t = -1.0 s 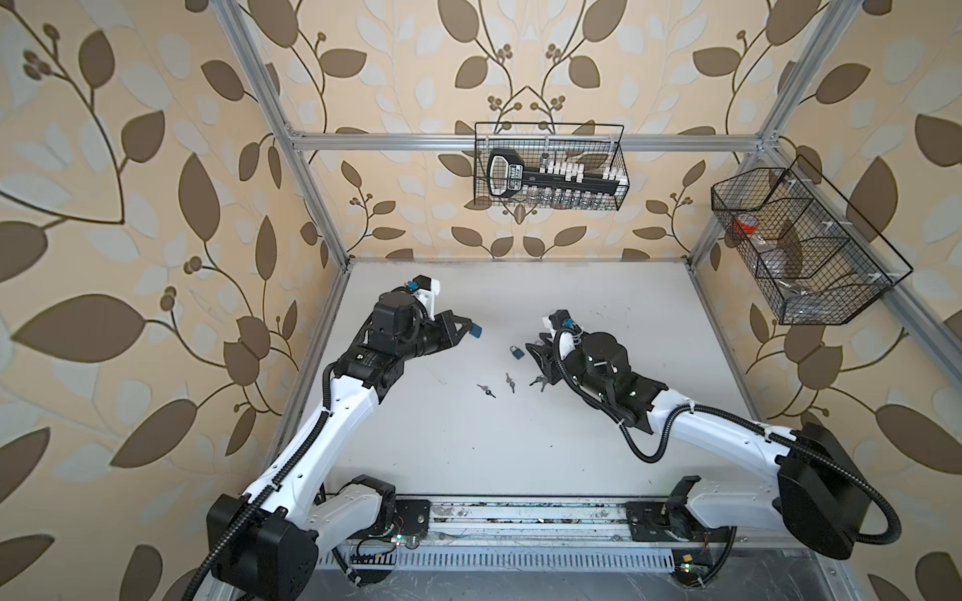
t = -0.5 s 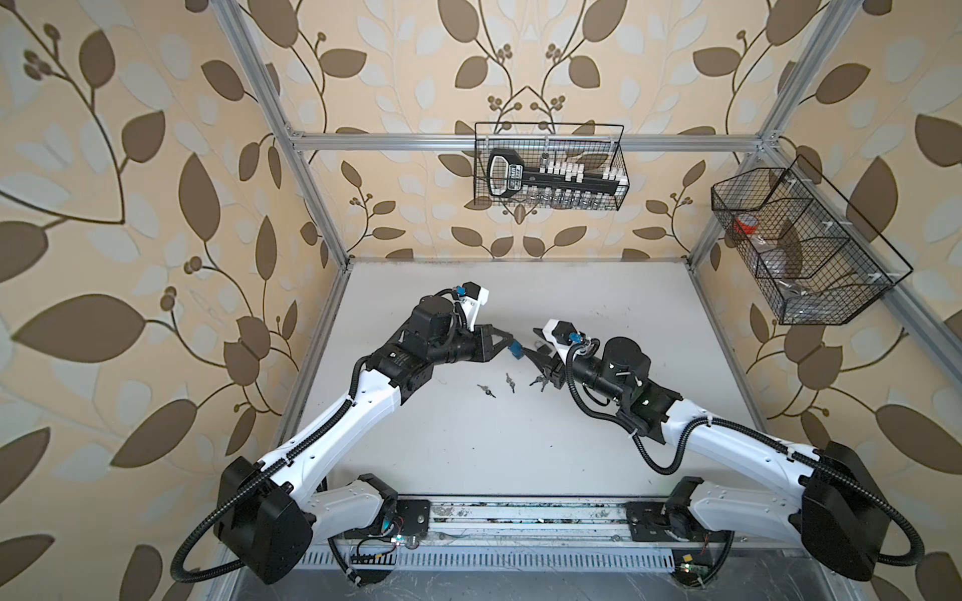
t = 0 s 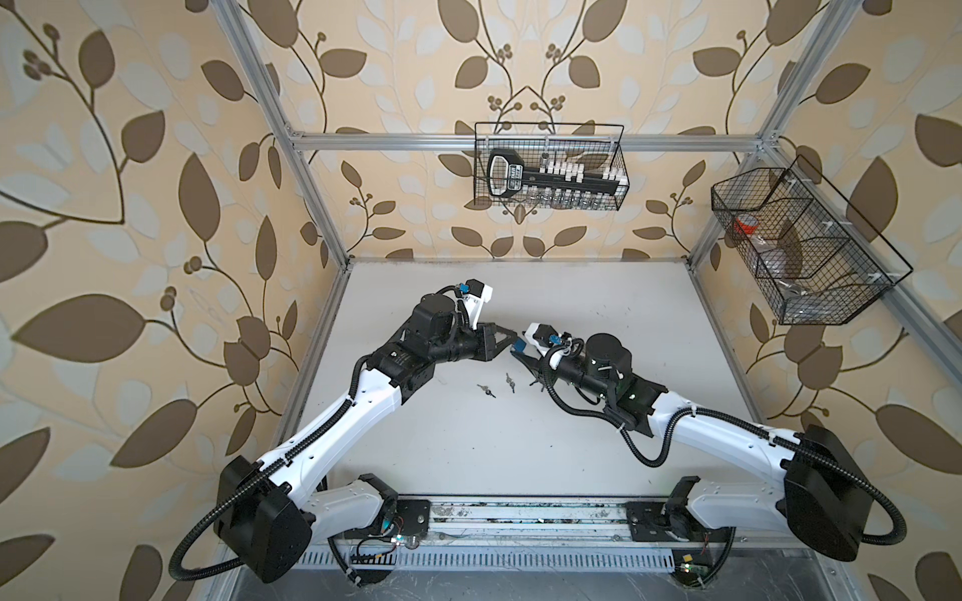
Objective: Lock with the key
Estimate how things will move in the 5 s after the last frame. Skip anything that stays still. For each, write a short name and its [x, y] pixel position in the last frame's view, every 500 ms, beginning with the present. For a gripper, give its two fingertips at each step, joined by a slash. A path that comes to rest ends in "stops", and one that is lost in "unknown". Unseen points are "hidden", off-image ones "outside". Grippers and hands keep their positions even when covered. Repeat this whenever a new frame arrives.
left gripper: [517, 334]/[516, 340] [519, 334]/[516, 338] [519, 334]/[517, 338] [519, 334]/[517, 338] [486, 328]/[484, 337] [451, 340]/[450, 355] [441, 343]/[441, 357] [433, 349]/[436, 362] [433, 349]/[436, 362] [433, 346]/[438, 358] [431, 334]/[449, 337]
right gripper: [511, 352]/[523, 335] [510, 350]/[523, 335] [510, 349]/[522, 335] [510, 347]/[522, 338] [502, 359]/[510, 350] [488, 363]/[495, 354] [479, 353]/[487, 346] [477, 349]/[486, 343] [478, 350]/[487, 342] [486, 347]/[499, 340] [534, 340]/[554, 336]

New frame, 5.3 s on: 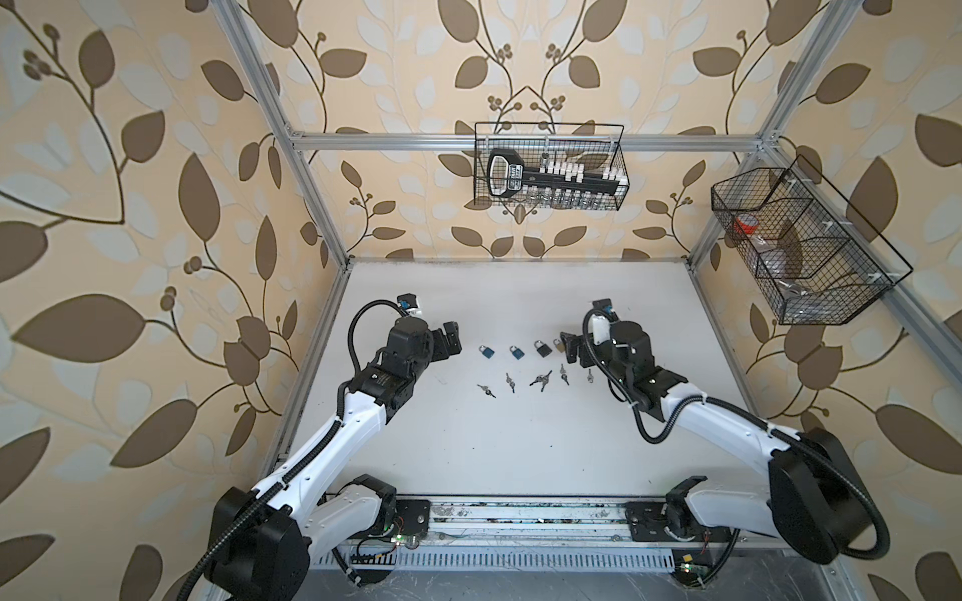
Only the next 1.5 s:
left gripper: [430, 326]/[455, 325] [388, 346]/[436, 343] [379, 352]/[427, 349] [376, 352]/[422, 349]
right gripper: [562, 335]/[586, 334] [622, 338]/[667, 341] stops

